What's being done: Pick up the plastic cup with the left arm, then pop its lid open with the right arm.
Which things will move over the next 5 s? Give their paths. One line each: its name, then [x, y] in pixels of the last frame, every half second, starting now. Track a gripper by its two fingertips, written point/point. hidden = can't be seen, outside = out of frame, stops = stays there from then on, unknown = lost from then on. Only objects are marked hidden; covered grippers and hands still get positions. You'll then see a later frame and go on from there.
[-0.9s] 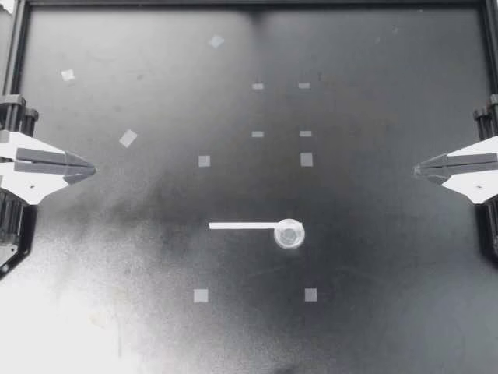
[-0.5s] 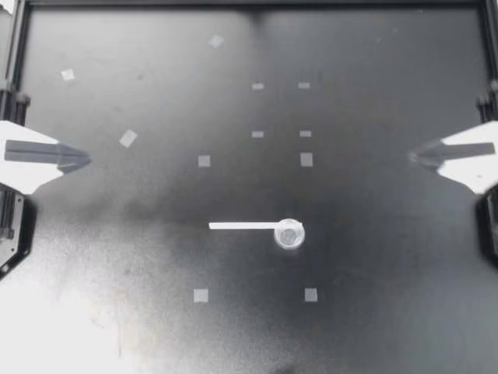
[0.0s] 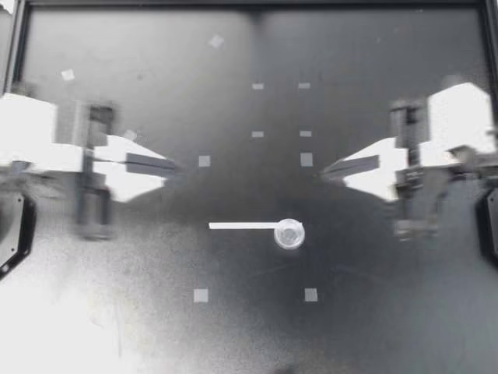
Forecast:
clear plastic cup: [289, 234] [289, 234] [289, 234] [289, 234] [289, 234] [288, 240] [285, 243] [282, 239] [262, 204] [264, 199] [267, 200]
clear round plastic lid: [289, 234] [289, 234] [289, 234] [289, 234] [289, 234] [294, 238] [295, 242] [291, 239] [267, 204] [268, 198] [209, 200]
left gripper: [182, 168]/[182, 171] [232, 197]/[231, 201] [251, 210]/[252, 233] [261, 213]/[264, 244] [274, 221]/[274, 254] [283, 223]/[286, 256] [285, 225]/[289, 256] [283, 228]/[285, 252] [261, 190]/[260, 221] [263, 183]/[262, 215] [265, 185]/[265, 217]
right gripper: [320, 173]/[321, 176] [294, 214]/[296, 217] [291, 230]/[293, 233] [296, 232]/[297, 236] [296, 233]/[297, 236] [295, 235]/[297, 238] [295, 236]/[296, 239] [299, 231]/[301, 234] [317, 200]/[317, 204] [293, 194]/[295, 198] [317, 183]/[346, 182]

